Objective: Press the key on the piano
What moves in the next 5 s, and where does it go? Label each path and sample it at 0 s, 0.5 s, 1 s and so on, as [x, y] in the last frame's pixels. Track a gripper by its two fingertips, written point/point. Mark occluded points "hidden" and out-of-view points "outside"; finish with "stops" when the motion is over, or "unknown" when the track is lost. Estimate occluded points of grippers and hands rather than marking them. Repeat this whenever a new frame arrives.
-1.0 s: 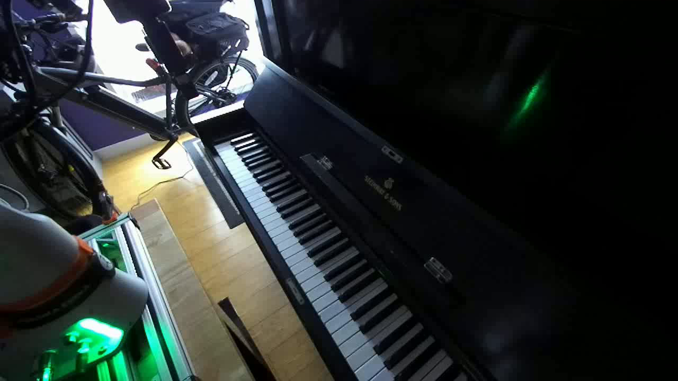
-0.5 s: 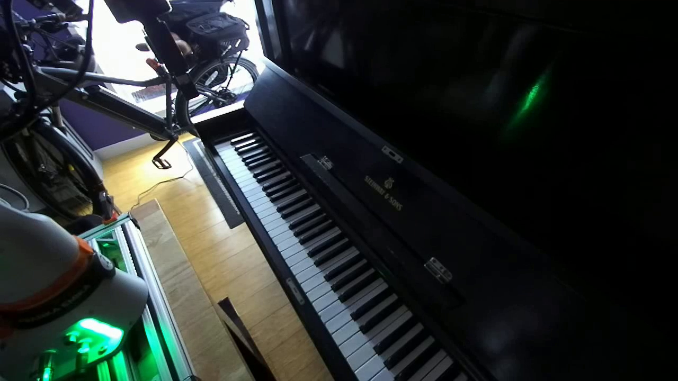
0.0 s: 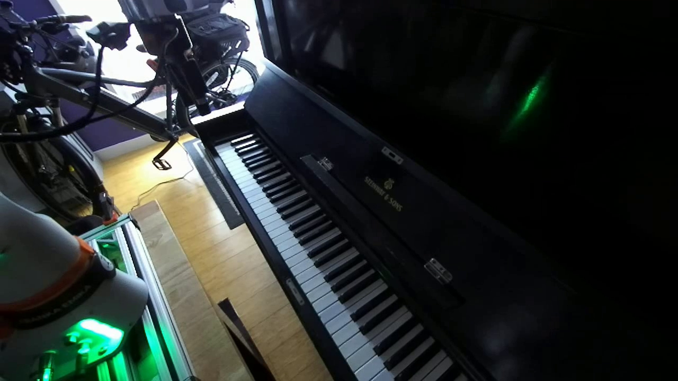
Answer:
gripper: [207, 114]/[191, 106] [214, 130]/[195, 122] [218, 133]/[199, 124] [235, 143]/[220, 134] [245, 156]/[241, 153] [249, 159]/[249, 159] [254, 161]/[254, 161] [256, 163]/[256, 163] [256, 164]/[256, 164] [257, 158]/[252, 155] [245, 144]/[230, 137]

